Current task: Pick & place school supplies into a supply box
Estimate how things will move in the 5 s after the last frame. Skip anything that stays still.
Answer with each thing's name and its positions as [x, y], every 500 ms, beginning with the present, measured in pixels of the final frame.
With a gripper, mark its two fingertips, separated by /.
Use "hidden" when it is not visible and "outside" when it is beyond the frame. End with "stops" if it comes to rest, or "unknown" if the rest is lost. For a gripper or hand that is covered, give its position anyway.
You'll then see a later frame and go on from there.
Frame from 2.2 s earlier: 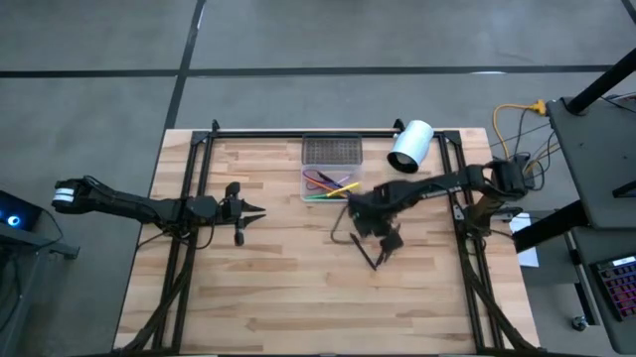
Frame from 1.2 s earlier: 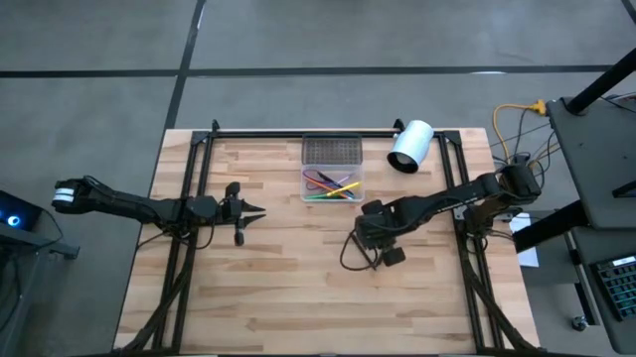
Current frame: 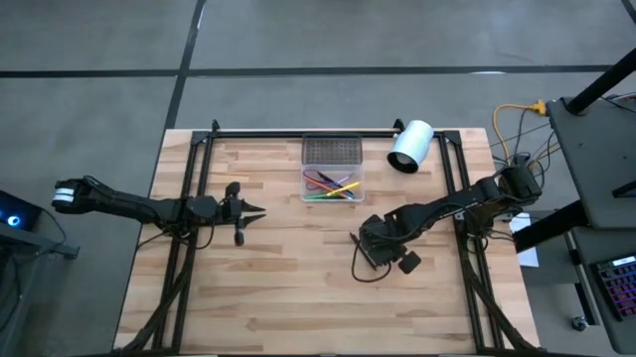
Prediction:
black marker: [363, 252] [363, 252] [363, 252] [362, 252] [364, 240] [355, 220] [343, 197] [337, 183] [337, 181] [337, 179] [339, 176]
robot's right gripper: [385, 255]/[380, 250] [386, 252]/[381, 247] [384, 253]/[381, 249] [383, 251]/[382, 250] [372, 237]/[372, 237] [360, 213]/[360, 213] [341, 196]/[341, 196] [338, 179]/[339, 179] [332, 179]/[332, 178] [335, 175]/[336, 172] [335, 176]/[336, 173]

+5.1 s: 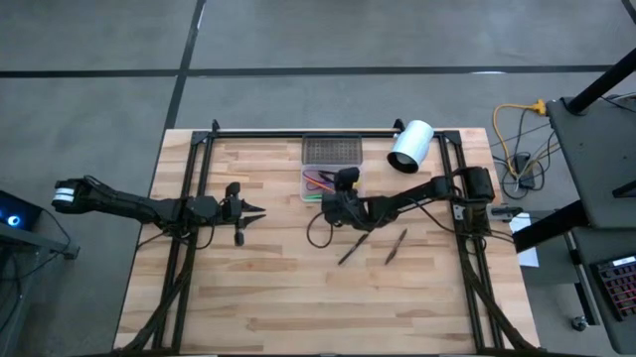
robot's right gripper: [335, 177]/[336, 174] [334, 178]/[335, 175] [331, 196]/[331, 192] [348, 227]/[346, 223] [359, 234]/[357, 231] [363, 236]/[360, 232] [365, 238]/[363, 235] [367, 240]/[364, 236] [368, 235]/[366, 232] [360, 235]/[357, 231] [362, 236]/[360, 232]

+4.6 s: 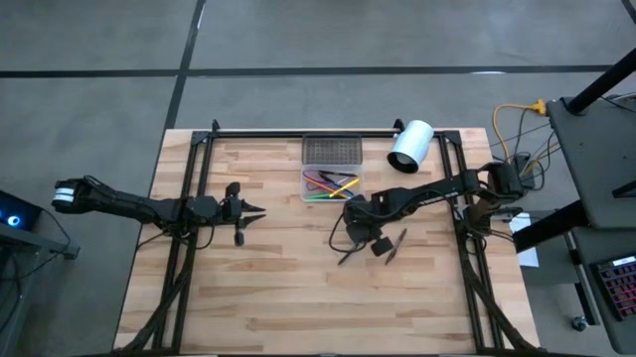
gray pen: [354, 249] [354, 249] [354, 249] [353, 249] [349, 244] [343, 237] stops
robot's right gripper: [360, 235]/[357, 231] [364, 236]/[362, 232] [367, 237]/[365, 233] [367, 237]/[366, 234] [365, 236]/[365, 235] [360, 223]/[360, 223] [353, 223]/[353, 223] [344, 232]/[340, 226] [341, 240]/[336, 233] [338, 242]/[334, 237] [339, 240]/[338, 240]

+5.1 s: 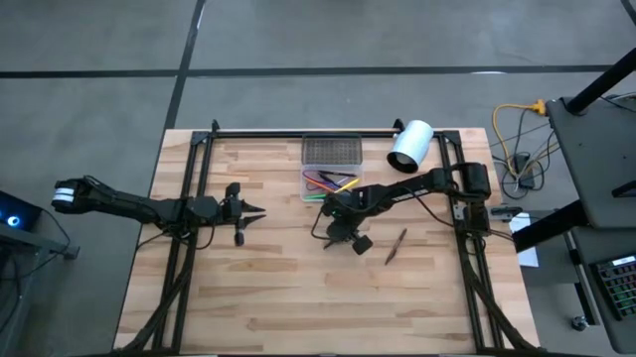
gray pen: [340, 233] [339, 221] [335, 205] [333, 192] [336, 184] stops
robot's right gripper: [338, 241]/[338, 240] [338, 231]/[337, 230] [328, 208]/[328, 208] [324, 189]/[324, 188] [327, 182]/[327, 182] [326, 182]/[326, 181] [330, 180]/[330, 177] [332, 182]/[332, 179] [343, 179]/[343, 176] [370, 186]/[370, 183] [378, 209]/[377, 206]

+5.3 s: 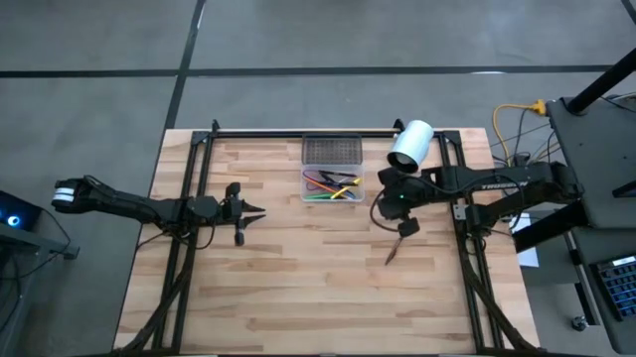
brown pen: [396, 247] [396, 247] [396, 247] [396, 247] [396, 247] [396, 247] [396, 245] [396, 241] [396, 241] [374, 224] [353, 208]
robot's right gripper: [380, 208]/[379, 205] [398, 229]/[396, 227] [401, 244]/[398, 242] [400, 247]/[398, 245] [399, 249]/[397, 247] [397, 245]/[395, 243] [393, 246]/[391, 243] [393, 245]/[392, 243] [392, 246]/[390, 243] [387, 239]/[387, 238] [354, 210]/[354, 210]

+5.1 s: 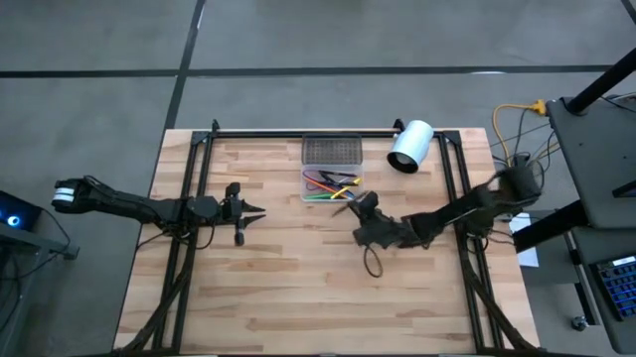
brown pen: [349, 204] [339, 183] [342, 177] [339, 178] [338, 179] [337, 180] [335, 181] stops
robot's right gripper: [349, 204]/[349, 204] [338, 184]/[338, 184] [341, 173]/[341, 173] [338, 176]/[338, 176] [337, 177]/[337, 176] [335, 179]/[337, 175] [335, 177]/[335, 175] [333, 173]/[335, 171] [320, 197]/[322, 194] [336, 227]/[334, 223] [345, 208]/[343, 203]

